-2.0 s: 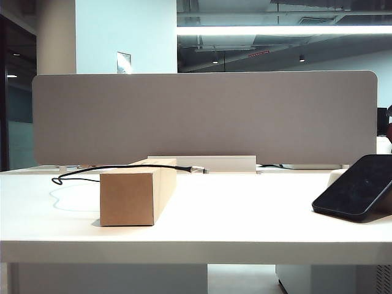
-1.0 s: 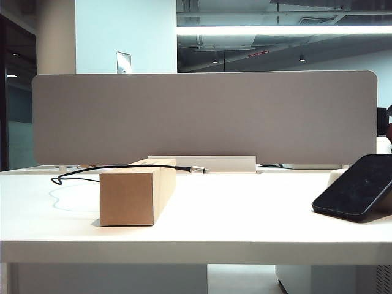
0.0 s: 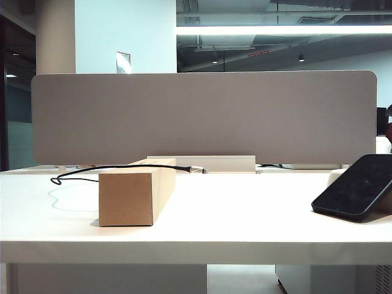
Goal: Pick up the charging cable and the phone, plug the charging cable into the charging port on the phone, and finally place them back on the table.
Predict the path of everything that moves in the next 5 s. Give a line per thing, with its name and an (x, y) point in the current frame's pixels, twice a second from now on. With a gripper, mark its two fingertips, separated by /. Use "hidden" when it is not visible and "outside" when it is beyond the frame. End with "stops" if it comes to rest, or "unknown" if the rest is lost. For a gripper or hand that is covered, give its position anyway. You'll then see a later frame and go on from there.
black smartphone: (359, 187) (359, 187) (359, 187) (359, 187) (359, 187) (359, 187) (349, 176) (347, 175) (337, 93) (355, 56) (359, 51)
robot's left gripper: outside outside (44, 27)/(45, 27) (73, 48)/(84, 42) (76, 48)/(86, 42) (76, 47)/(86, 42) (76, 47)/(86, 42) (79, 46)/(88, 40) (117, 33)/(125, 27) (160, 83)/(168, 81) (189, 131)/(192, 136)
robot's right gripper: outside outside outside (371, 166)/outside (356, 193)/outside (354, 199)/(383, 222) (355, 195)/(358, 198) (345, 189)/(347, 192) (331, 107)/(333, 110) (348, 75)/(350, 78) (359, 70)/(362, 72)

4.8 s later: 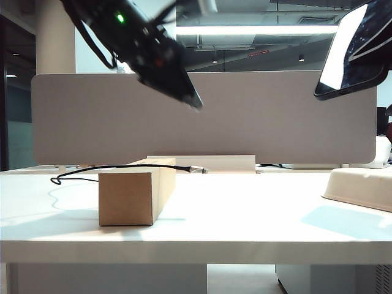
black smartphone: (357, 49) (362, 56) (365, 60) (364, 60) (364, 60) (364, 61) (359, 33) (356, 17) hidden hidden hidden
black charging cable: (119, 168) (119, 168) (119, 168) (119, 168) (119, 168) (121, 168) (159, 136) (186, 99) (193, 76) stops
robot's left gripper: (191, 105)/(196, 107) (188, 126)/(189, 131) (192, 145)/(190, 151) (193, 163)/(190, 169) (191, 169)/(189, 175) (192, 171)/(191, 173) (216, 137)/(217, 138) (288, 12)/(289, 9) outside outside outside
robot's right gripper: (356, 68)/(358, 71) (361, 75)/(364, 78) (361, 77)/(364, 80) (361, 79)/(364, 81) (361, 79)/(363, 82) (361, 79)/(363, 82) (362, 77)/(364, 80) outside outside outside outside

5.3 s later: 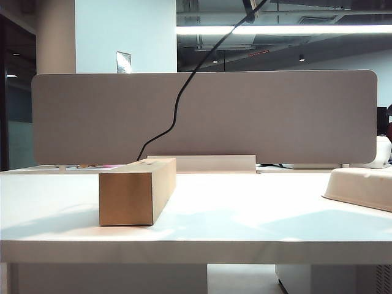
black smartphone: hidden hidden hidden hidden hidden hidden hidden hidden (343, 1) (356, 37) (361, 101)
black charging cable: (192, 75) (190, 76) (191, 76) (192, 75) (191, 76) (194, 76) (197, 75) (203, 78) (219, 88) (231, 117) (235, 145)
robot's left gripper: outside outside outside outside outside outside outside outside (301, 1)/outside (209, 90)/(213, 86) (199, 43)/(200, 42)
robot's right gripper: outside outside outside outside outside outside outside outside outside (374, 65)/(376, 68) (383, 142)/(386, 144)

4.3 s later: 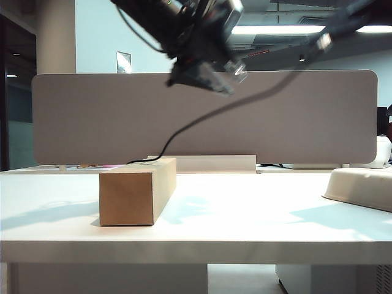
black smartphone: (354, 15) (359, 79) (364, 143) (367, 185) stops
black charging cable: (229, 107) (233, 135) (238, 163) (239, 180) (236, 179) stops
robot's left gripper: (230, 89)/(241, 73) (204, 60)/(207, 55) (194, 41)/(194, 40) (193, 41)/(194, 40) (190, 37)/(191, 35) (177, 21)/(177, 20) (142, 27)/(142, 26) (114, 79)/(115, 78) (90, 66)/(91, 66) (75, 44)/(76, 44) (72, 48)/(73, 47)
robot's right gripper: (354, 22)/(355, 26) (386, 104)/(389, 106) (378, 181)/(382, 184) (378, 189)/(391, 200) (376, 185)/outside outside outside outside outside outside outside

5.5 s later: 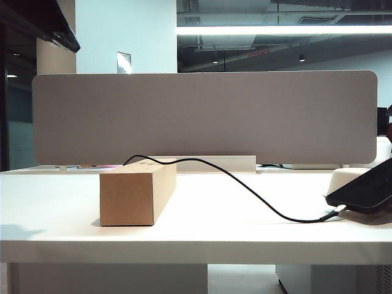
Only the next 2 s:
robot's left gripper: (72, 48)/(73, 47) (77, 42)/(78, 42) (40, 41)/(42, 41) outside outside

